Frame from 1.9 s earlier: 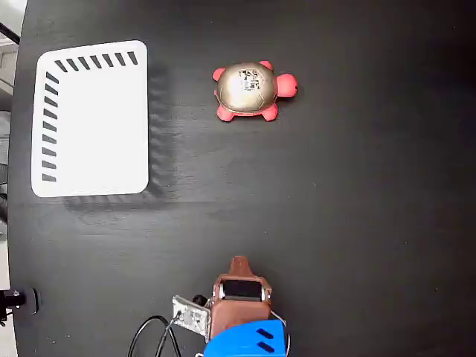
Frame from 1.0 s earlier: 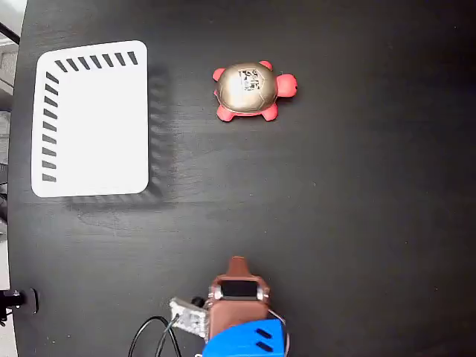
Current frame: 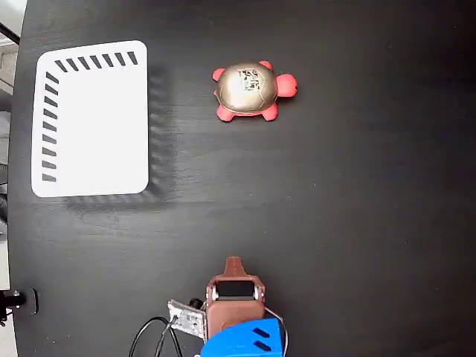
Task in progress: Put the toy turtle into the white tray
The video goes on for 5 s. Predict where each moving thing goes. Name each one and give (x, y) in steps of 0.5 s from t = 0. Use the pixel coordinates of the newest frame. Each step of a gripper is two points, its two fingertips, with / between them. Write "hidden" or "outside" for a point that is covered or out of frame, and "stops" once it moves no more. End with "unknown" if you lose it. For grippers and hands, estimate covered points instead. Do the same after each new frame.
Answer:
brown gripper on blue arm: (234, 257)/(234, 262) (234, 247)/(234, 252) (234, 199)/(234, 206) (235, 138)/(235, 152) (244, 94)/(245, 123) (252, 65)/(252, 120) (254, 46)/(252, 117) (252, 50)/(250, 117) (247, 54)/(246, 118) (243, 67)/(243, 118) (243, 71)/(243, 122)

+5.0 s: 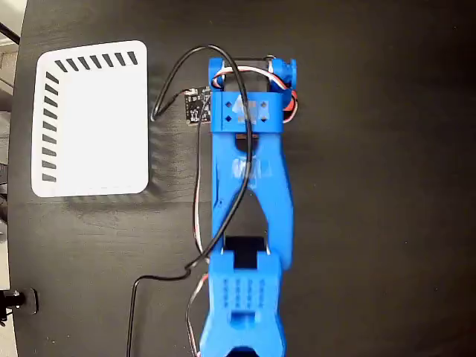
red toy turtle with gold shell: (251, 96) (193, 86) (110, 102) (84, 111) (84, 115) (101, 120) stops
brown gripper on blue arm: (243, 71)/(243, 122) (183, 60)/(194, 114) (93, 80)/(116, 129) (65, 89)/(91, 136) (65, 93)/(90, 140) (56, 83)/(91, 145) (62, 81)/(96, 145) (126, 129)/(144, 170) (195, 190)/(200, 207) (231, 229)/(231, 236) (236, 245)/(236, 251)

